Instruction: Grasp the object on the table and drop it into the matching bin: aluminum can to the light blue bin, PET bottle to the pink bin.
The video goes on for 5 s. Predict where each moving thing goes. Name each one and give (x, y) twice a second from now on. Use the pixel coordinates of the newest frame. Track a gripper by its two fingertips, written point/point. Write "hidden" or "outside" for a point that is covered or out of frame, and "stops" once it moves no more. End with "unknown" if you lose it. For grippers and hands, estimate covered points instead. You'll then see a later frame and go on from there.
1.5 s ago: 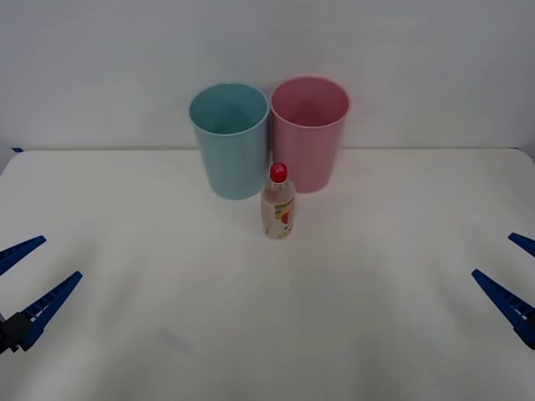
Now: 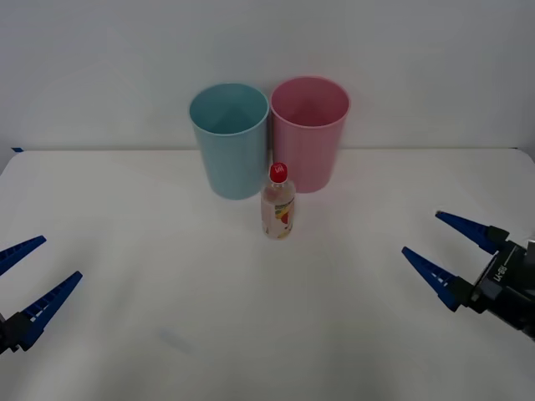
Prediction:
PET bottle with red cap: (278, 205) (278, 205) (278, 205) (278, 205) (278, 204) (279, 204) (279, 203) (282, 199) (289, 190) (296, 181) (306, 144)
robot's right gripper: (409, 250)/(439, 218) (373, 241)/(403, 211) (337, 232)/(369, 204) (307, 225)/(341, 198) (286, 219)/(320, 193) (269, 215)/(303, 191) (258, 210)/(292, 187) (268, 202)/(281, 194) (269, 199)/(278, 193) (282, 186)/(292, 180) (289, 138)/(299, 134)

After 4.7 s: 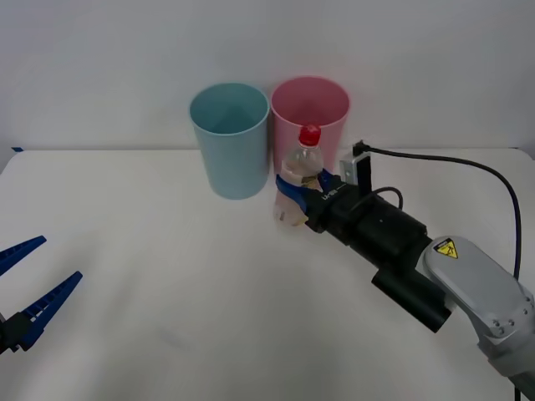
PET bottle with red cap: (298, 178) (309, 126) (324, 66) (324, 41) (324, 37) (320, 86) (312, 144) (301, 147) (303, 145) (307, 141) (306, 140)
robot's right gripper: (285, 174)/(294, 169) (294, 118)/(304, 115) (309, 55)/(319, 51) (310, 27)/(321, 23) (311, 32)/(321, 28) (296, 42)/(329, 27) (290, 54)/(330, 34) (310, 99)/(348, 74) (338, 154)/(373, 119) (368, 202)/(402, 161) (402, 249)/(437, 209)

